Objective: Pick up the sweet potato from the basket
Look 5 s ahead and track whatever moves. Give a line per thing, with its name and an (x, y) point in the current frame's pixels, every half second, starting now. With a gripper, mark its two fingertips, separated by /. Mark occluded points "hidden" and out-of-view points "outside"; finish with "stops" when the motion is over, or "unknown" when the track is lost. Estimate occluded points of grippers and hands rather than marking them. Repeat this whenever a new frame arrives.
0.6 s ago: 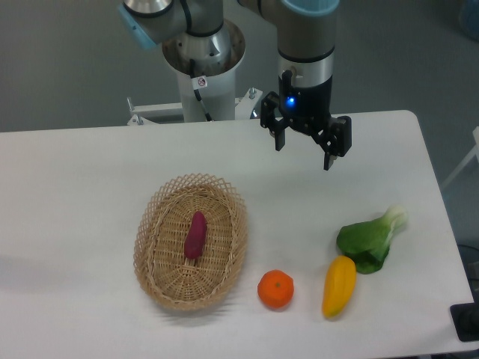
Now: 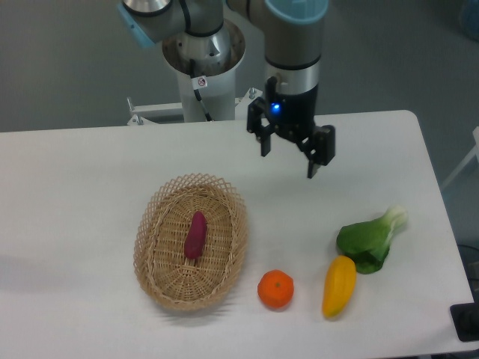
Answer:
purple sweet potato: (195, 236) (195, 236) (195, 236) (195, 236) (195, 236) (195, 236) (194, 237) (194, 238) (200, 245) (236, 241) (288, 222)
gripper: (315, 172)/(272, 153) (276, 192)/(231, 174) (229, 219)/(185, 207) (216, 237)/(176, 224) (216, 246)/(178, 233) (213, 247)/(176, 235) (207, 248)/(183, 240) (203, 247)/(189, 242) (205, 252)/(191, 246) (244, 258)/(227, 253) (301, 229)/(283, 224)

